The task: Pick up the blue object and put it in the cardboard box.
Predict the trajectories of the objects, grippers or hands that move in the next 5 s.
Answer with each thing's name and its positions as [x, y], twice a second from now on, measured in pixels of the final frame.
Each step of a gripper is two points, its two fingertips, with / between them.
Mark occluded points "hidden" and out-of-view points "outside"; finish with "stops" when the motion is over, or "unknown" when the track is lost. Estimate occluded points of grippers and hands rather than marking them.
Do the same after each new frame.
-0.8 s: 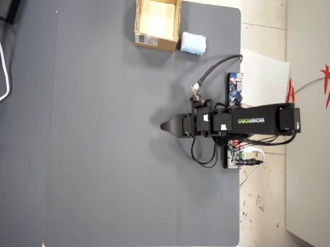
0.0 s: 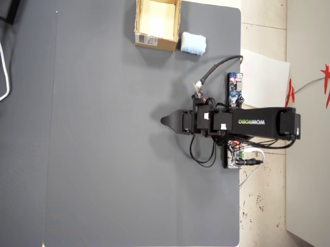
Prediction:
black robot gripper: [161, 120]/[164, 122] [161, 120]/[164, 122] [161, 120]/[164, 122] [161, 120]/[164, 122] [161, 120]/[164, 122] [161, 120]/[165, 122] [162, 100]/[167, 111] [169, 66]/[171, 87] [177, 47]/[177, 71] [184, 40]/[184, 62] [191, 34]/[191, 54]

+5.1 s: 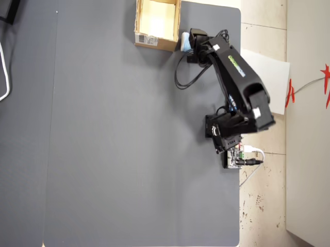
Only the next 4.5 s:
light blue spool of string: [193, 44] [196, 39] [195, 36] [182, 34] [170, 33] [160, 31] stops
black robot gripper: [193, 32]/[192, 52] [194, 28]/[192, 47] [192, 25]/[190, 44] [178, 24]/[179, 43] [165, 23]/[167, 43] [152, 35]/[157, 53] [155, 89]/[161, 99] [162, 106]/[169, 114] stops

